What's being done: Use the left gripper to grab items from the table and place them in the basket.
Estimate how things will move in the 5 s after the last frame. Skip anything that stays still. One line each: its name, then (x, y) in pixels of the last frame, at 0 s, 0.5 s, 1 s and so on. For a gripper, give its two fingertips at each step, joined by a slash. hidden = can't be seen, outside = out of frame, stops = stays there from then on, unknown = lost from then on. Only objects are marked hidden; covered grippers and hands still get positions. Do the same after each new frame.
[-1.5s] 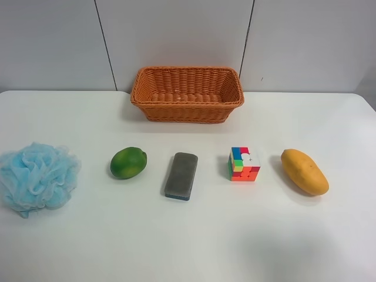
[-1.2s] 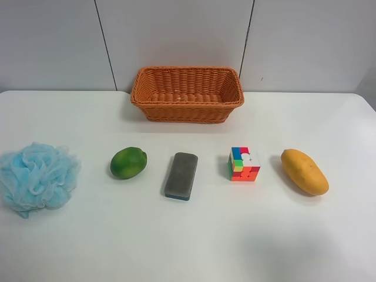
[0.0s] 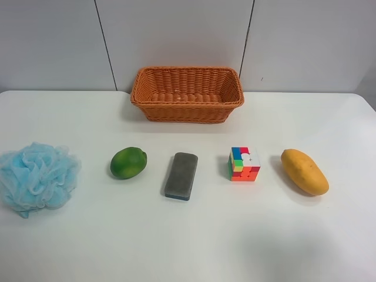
green lime: (129, 163) (129, 163) (129, 163) (129, 163) (129, 163) (128, 163) (132, 140) (138, 103) (144, 66) (155, 61) (168, 77)
black robot gripper: outside outside (99, 141)/(96, 130) (124, 160)/(117, 148) (137, 172)/(124, 157) (138, 177)/(123, 160) (144, 154)/(124, 138) (153, 116)/(128, 102) (162, 77)/(131, 66) (172, 70)/(141, 61) (184, 83)/(155, 76)

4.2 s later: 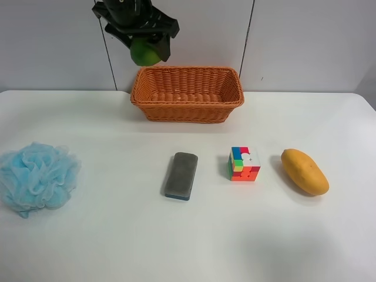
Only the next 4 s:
green lime: (146, 51) (160, 67) (174, 83) (185, 96) stops
black robot gripper: (165, 62)/(133, 52) (177, 75)/(146, 67) (188, 89)/(160, 81) (197, 96)/(169, 90) (195, 82)/(158, 75) (148, 70)/(102, 61) (120, 63)/(68, 53) outside outside

